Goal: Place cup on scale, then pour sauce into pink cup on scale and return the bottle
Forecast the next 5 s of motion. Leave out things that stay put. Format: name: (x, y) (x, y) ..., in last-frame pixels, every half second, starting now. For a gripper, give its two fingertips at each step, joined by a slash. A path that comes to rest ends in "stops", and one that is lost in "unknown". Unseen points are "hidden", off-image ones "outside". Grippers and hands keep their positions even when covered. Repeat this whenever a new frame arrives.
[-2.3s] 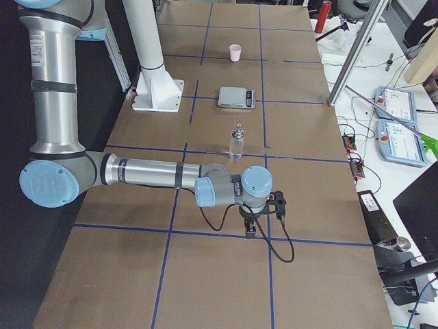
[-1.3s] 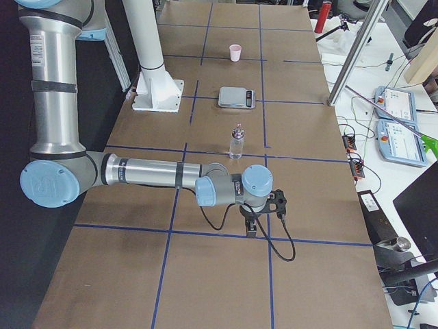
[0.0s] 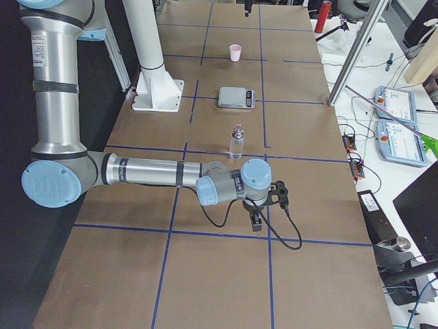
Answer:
pink cup: (235, 53) (235, 53) (236, 53) (238, 53) (240, 54) (239, 63) (237, 74) (236, 86) stops
robot's left gripper: (250, 14)/(247, 18) (243, 30)/(242, 35) (239, 43)/(238, 49) (238, 47)/(238, 51) (240, 51)/(240, 51) (241, 61)/(241, 61) (238, 76)/(238, 76) (235, 82)/(236, 83) (237, 84)/(237, 85) (244, 72)/(245, 75) (247, 65)/(248, 68)
robot's right gripper: (251, 203)/(255, 226) (252, 201)/(257, 223) (252, 200)/(257, 222) (252, 199)/(257, 222) (252, 198)/(257, 220) (250, 196)/(256, 218) (250, 196)/(256, 218) (250, 196)/(256, 218) (250, 195)/(256, 217) (252, 185)/(257, 207) (253, 142)/(255, 163)

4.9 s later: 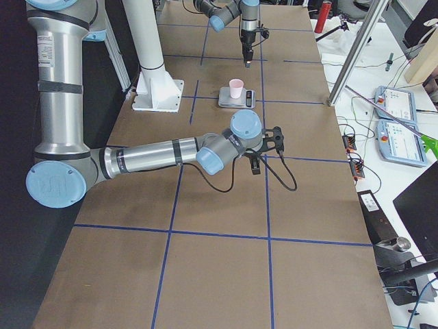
robot's left gripper: (247, 66)/(248, 69) (246, 65)/(248, 68) (247, 64)/(249, 67) (251, 55)/(253, 59) (252, 48)/(254, 54) (252, 48)/(254, 54) (252, 46)/(253, 52) (251, 44)/(252, 50) stops
robot's right gripper: (253, 147)/(256, 168) (239, 120)/(241, 139) (224, 124)/(226, 140) (224, 132)/(224, 147) (226, 136)/(225, 151) (230, 139)/(229, 153) (232, 137)/(231, 150) (232, 138)/(231, 151) (231, 142)/(232, 155) (233, 135)/(235, 149) (236, 135)/(238, 148)

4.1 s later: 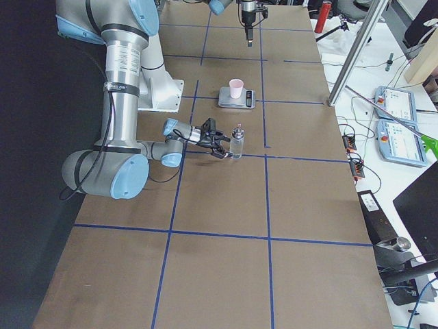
clear glass sauce bottle with metal spout: (237, 143) (237, 143) (237, 143) (237, 143) (239, 142) (243, 136) (248, 128) (248, 119) (248, 110) (248, 101) (248, 99)
robot's right gripper: (231, 141)/(232, 155) (233, 135)/(235, 148) (237, 135)/(239, 148) (242, 135)/(243, 148) (243, 139)/(245, 151) (246, 138)/(247, 147) (253, 126)/(255, 133) (256, 116)/(259, 120) (254, 107)/(256, 105) (252, 105)/(254, 100) (251, 104)/(254, 96)

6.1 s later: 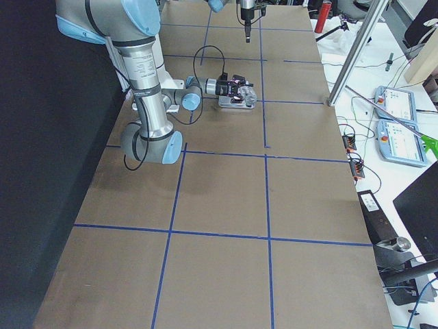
clear glass sauce bottle with metal spout: (247, 94) (246, 95) (244, 96) (243, 97) (243, 98) (242, 106) (241, 119) (240, 128) (239, 136) (235, 136) (233, 137)
robot's right gripper: (252, 98)/(254, 87) (252, 97)/(253, 86) (250, 96)/(251, 85) (248, 101)/(250, 94) (248, 101)/(249, 99) (247, 103)/(249, 105) (247, 119)/(249, 125) (247, 133)/(248, 142) (245, 134)/(245, 143) (240, 135)/(240, 144) (239, 135)/(239, 144)

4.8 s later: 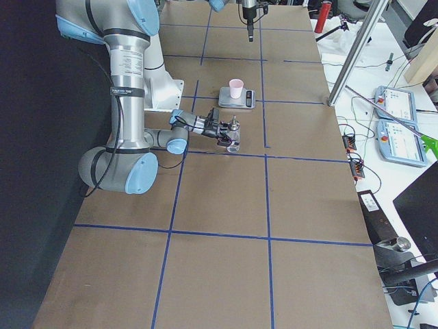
robot's left gripper: (252, 36)/(252, 43) (252, 36)/(252, 43) (252, 36)/(252, 43) (252, 36)/(252, 43) (252, 36)/(252, 43) (252, 36)/(252, 43) (254, 37)/(253, 44) (261, 28)/(259, 35) (265, 18)/(261, 25) (265, 4)/(260, 10) (267, 1)/(262, 7)
robot's right gripper: (239, 135)/(239, 144) (238, 135)/(238, 144) (235, 135)/(235, 147) (230, 132)/(230, 145) (223, 134)/(224, 147) (214, 143)/(215, 156) (211, 157)/(213, 171) (211, 164)/(212, 178) (216, 170)/(218, 184) (228, 184)/(232, 200) (253, 202)/(260, 222)

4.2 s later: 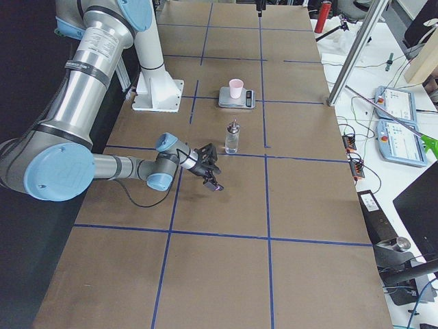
robot's left gripper: (265, 11)/(261, 18) (266, 0)/(261, 6) (267, 3)/(262, 9) (263, 4)/(260, 9) outside outside outside outside stops
robot's right gripper: (221, 175)/(223, 190) (238, 195)/(243, 213) (267, 204)/(275, 224) (260, 203)/(267, 227) (251, 202)/(255, 225) (251, 202)/(255, 225) (254, 203)/(260, 226) (257, 195)/(265, 218) (252, 199)/(259, 222) (249, 201)/(255, 224) (249, 202)/(255, 226)

